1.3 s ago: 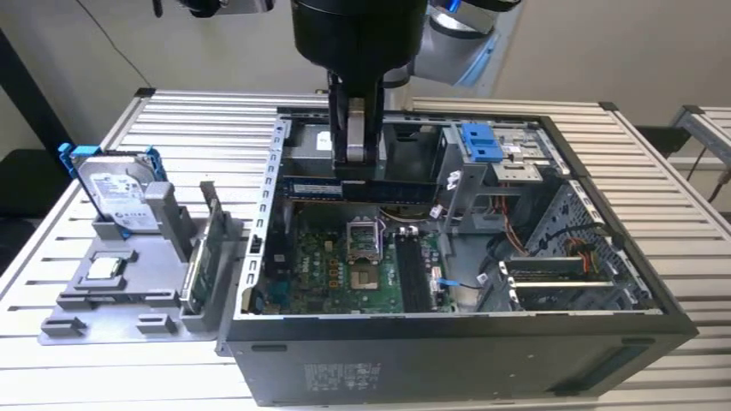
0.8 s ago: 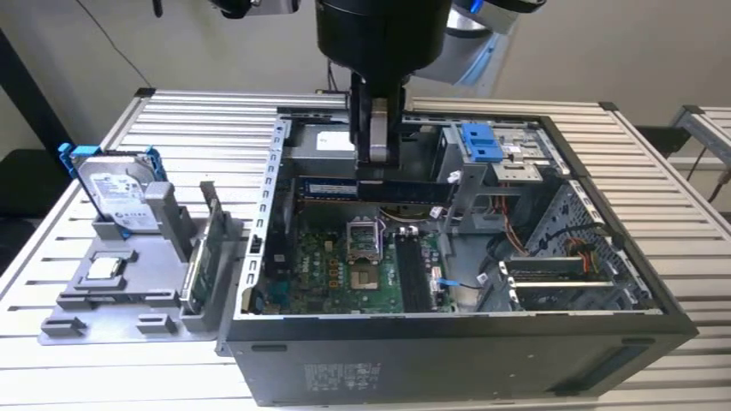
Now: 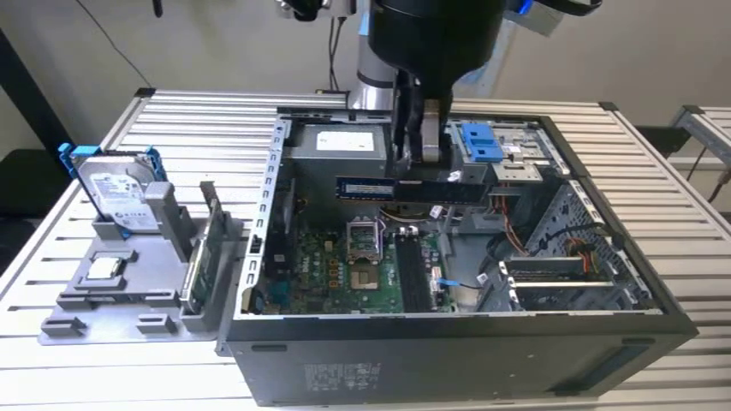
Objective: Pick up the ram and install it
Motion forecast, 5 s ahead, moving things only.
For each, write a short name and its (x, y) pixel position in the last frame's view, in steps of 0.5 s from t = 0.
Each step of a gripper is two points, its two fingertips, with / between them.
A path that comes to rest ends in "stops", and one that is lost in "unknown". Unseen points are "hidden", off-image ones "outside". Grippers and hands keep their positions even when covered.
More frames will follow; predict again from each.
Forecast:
blue RAM stick: (410, 191) (426, 191) (443, 191) (459, 191) (465, 187) (464, 181) (463, 175) (460, 167) (457, 160) (454, 152) (451, 143)
gripper: (399, 190)/(399, 194) (424, 190)/(425, 194) (446, 190)/(446, 194) (458, 190)/(459, 193) (459, 190)/(460, 193) (457, 185)/(458, 188) (454, 177)/(455, 180) (451, 168)/(452, 171) (449, 162)/(450, 164) (446, 154)/(447, 157) (443, 145)/(444, 148)

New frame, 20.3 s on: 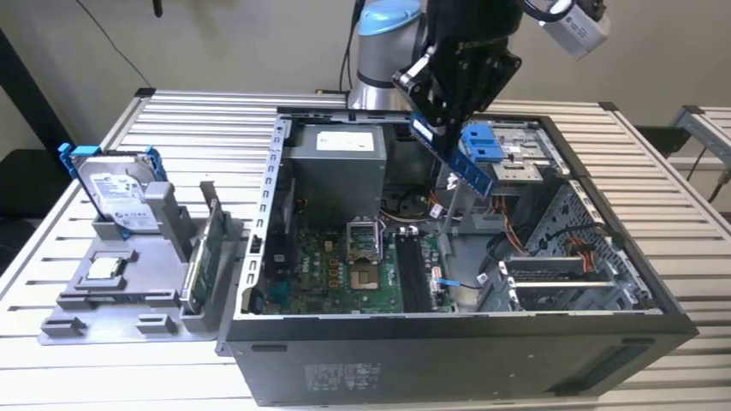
blue RAM stick: (449, 153) (447, 155) (444, 156) (443, 158) (443, 160) (443, 163) (442, 166) (441, 169) (440, 172) stops
gripper: (445, 149)/(442, 150) (443, 150)/(439, 151) (441, 151)/(438, 152) (440, 153)/(436, 153) (439, 154)/(436, 155) (439, 156)/(436, 157) (439, 158)/(435, 158) (438, 159)/(434, 160) (437, 162)/(434, 162) stops

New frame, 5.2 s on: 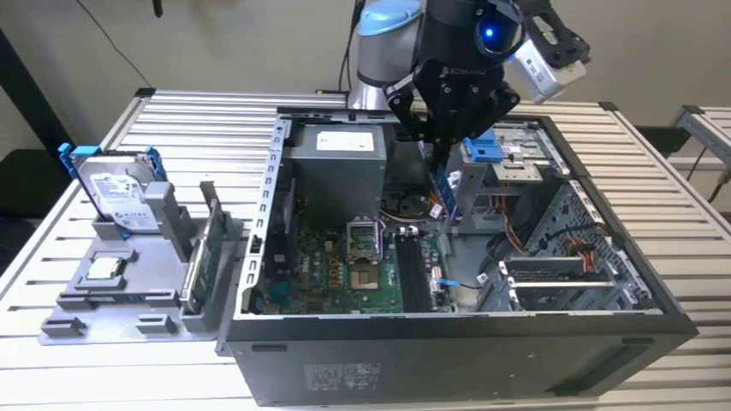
blue RAM stick: (439, 178) (439, 178) (439, 179) (440, 180) (441, 182) (441, 182) (442, 184) (442, 185) (442, 188) (443, 192) (443, 197)
gripper: (436, 167)/(433, 167) (436, 167)/(433, 167) (437, 168)/(433, 168) (438, 169)/(434, 170) (439, 170)/(435, 171) (440, 171)/(436, 172) (440, 173)/(437, 173) (440, 173)/(437, 173) (440, 177)/(436, 177) (440, 181)/(436, 182) (442, 186)/(438, 186)

